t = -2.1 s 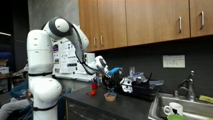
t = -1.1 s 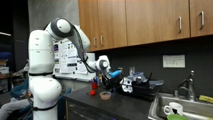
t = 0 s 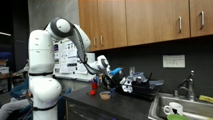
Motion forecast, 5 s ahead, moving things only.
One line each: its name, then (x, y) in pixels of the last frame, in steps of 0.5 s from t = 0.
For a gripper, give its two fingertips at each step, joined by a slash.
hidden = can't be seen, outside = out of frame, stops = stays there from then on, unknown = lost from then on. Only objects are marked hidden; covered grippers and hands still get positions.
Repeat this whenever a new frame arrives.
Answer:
gripper: (118, 90)/(117, 91) (119, 89)/(118, 90) (119, 89)/(118, 90) (117, 91)/(116, 91) (115, 93)/(114, 93) (113, 95)/(112, 96) (113, 95)/(112, 96) (115, 93)/(114, 94) (116, 92)/(115, 93) (115, 92)/(114, 92) (114, 91)/(113, 92)

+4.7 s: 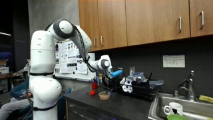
blue-handled spoon: (109, 91) (106, 90) (104, 89) (102, 88) (99, 87) (97, 86) (95, 86) stops
gripper: (115, 91)/(114, 92) (113, 91)/(112, 91) (111, 90)/(110, 90) (109, 89)/(108, 89) (106, 88)/(106, 88) (104, 87)/(103, 88) (101, 87)/(100, 87) (100, 87)/(99, 87) (100, 86)/(100, 87) (101, 87)/(100, 87) (101, 87)/(101, 88)

